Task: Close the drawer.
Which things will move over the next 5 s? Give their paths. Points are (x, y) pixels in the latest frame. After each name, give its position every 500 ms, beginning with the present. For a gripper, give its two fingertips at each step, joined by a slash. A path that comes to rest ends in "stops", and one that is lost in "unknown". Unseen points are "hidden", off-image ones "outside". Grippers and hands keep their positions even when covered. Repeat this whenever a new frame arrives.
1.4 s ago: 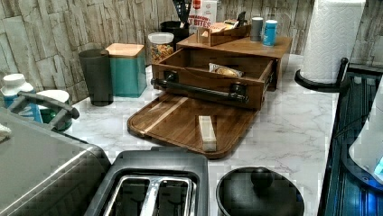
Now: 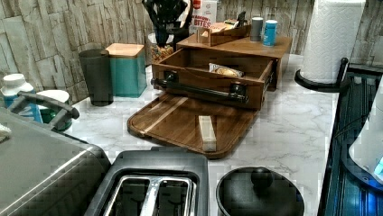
wooden drawer with black handle: (213, 77) (213, 77) (213, 77) (213, 77) (213, 77) (216, 74) (222, 68) (228, 62) stops
black robot gripper: (160, 47)/(163, 47) (166, 67)/(169, 67) (173, 88)/(176, 87) (182, 100)/(185, 99) (192, 107)/(196, 106) (196, 101)/(199, 100) (200, 91)/(203, 90) (207, 80)/(210, 79) (210, 77)/(213, 76) stops

